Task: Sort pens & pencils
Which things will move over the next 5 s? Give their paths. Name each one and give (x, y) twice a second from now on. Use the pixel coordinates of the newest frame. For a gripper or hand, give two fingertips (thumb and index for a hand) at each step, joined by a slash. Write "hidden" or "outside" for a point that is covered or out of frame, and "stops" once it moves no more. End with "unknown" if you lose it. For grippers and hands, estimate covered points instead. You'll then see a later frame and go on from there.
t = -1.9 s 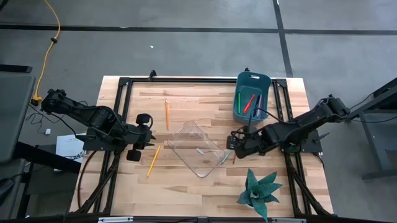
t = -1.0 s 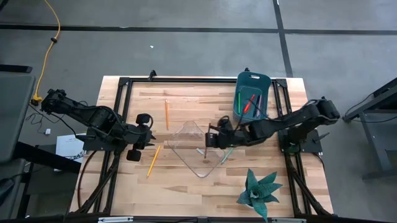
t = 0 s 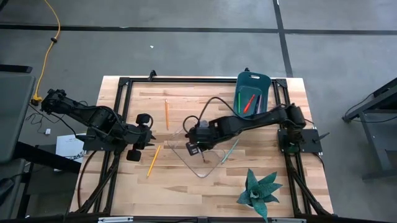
dark brown pencil: (199, 147) (200, 150) (198, 154) stops
robot's left gripper: (155, 140)/(154, 145) (155, 140)/(154, 145) (155, 140)/(154, 145) (150, 137)/(149, 141) (156, 123)/(158, 126) (159, 111)/(162, 114) (163, 110)/(166, 112) (164, 113)/(168, 114) (164, 112)/(168, 113) (166, 114)/(170, 115) (167, 108)/(171, 108)
robot's right gripper: (200, 147)/(200, 147) (200, 150)/(201, 150) (199, 149)/(202, 147) (197, 134)/(200, 132) (220, 114)/(222, 111) (237, 103)/(240, 100) (256, 97)/(258, 95) (267, 93)/(268, 90) stops

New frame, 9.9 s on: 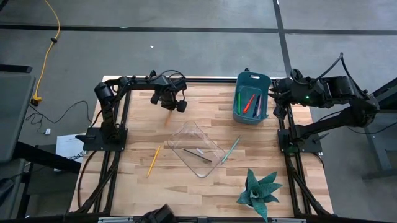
orange pencil: (170, 113) (172, 107) (177, 104) (183, 108) (189, 118) (198, 133) (200, 141) (198, 143) (198, 143) (197, 151) (196, 159)
person's hand: outside outside outside outside outside outside outside outside (314, 45)/(310, 49) (332, 21)/(329, 26) (345, 3)/(344, 8)
robot's left gripper: (170, 110)/(170, 110) (176, 103)/(176, 103) (179, 98)/(179, 98) (186, 103)/(186, 103) (192, 118)/(193, 119) (199, 135)/(199, 136) (197, 141)/(197, 141) (198, 144)/(198, 144) (198, 143)/(198, 144) (197, 140)/(197, 145) (174, 132)/(176, 137)

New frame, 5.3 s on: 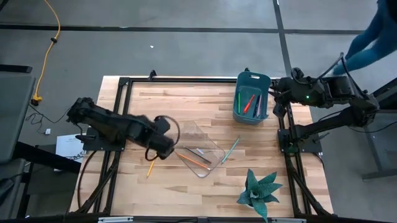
person's hand: outside outside outside outside outside outside outside (370, 12)/(365, 17) (370, 51)/(365, 57) (388, 121)/(384, 128) outside
robot's left gripper: (159, 134)/(162, 138) (137, 159)/(141, 161) (148, 173)/(152, 175) (140, 153)/(143, 155) (146, 158)/(149, 159) (149, 161)/(152, 163) (151, 162)/(155, 164) (149, 162)/(153, 164) stops
robot's right gripper: (268, 91)/(270, 88) (267, 94)/(268, 91) (265, 97)/(267, 93) (263, 96)/(264, 93) stops

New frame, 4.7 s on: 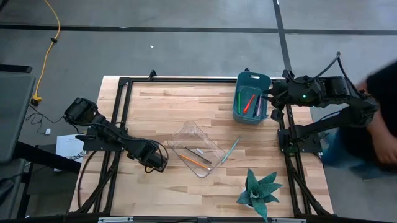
yellow pencil: (153, 161) (153, 161) (154, 158) (154, 159) (166, 152) (176, 145) (182, 141) (187, 137) (191, 134) (192, 137) (194, 141)
robot's left gripper: (150, 164)/(150, 164) (150, 164)/(151, 164) (153, 164)/(153, 164) (152, 165)/(152, 165) (162, 161)/(162, 162) (184, 148)/(184, 148) (191, 143)/(192, 144) (192, 140)/(193, 140) (190, 134)/(190, 135) (188, 135)/(188, 136) (191, 139)/(191, 140)

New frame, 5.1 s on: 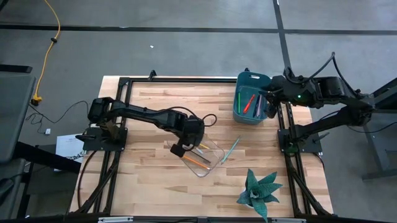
yellow pencil: (195, 142) (198, 147) (201, 149) (203, 145) stops
robot's left gripper: (192, 140)/(192, 140) (194, 145)/(193, 145) (195, 143)/(193, 147) (199, 129)/(198, 134) (178, 118)/(178, 123) (166, 123)/(166, 128) (165, 124)/(166, 129) stops
robot's right gripper: (259, 91)/(261, 88) (260, 92)/(261, 89) (260, 93)/(262, 89) (240, 111)/(241, 108) (229, 121)/(228, 118) (231, 138)/(231, 136) (237, 142)/(236, 139) (238, 144)/(237, 142) (236, 149)/(235, 146) (236, 148)/(235, 145) (233, 143)/(231, 141)

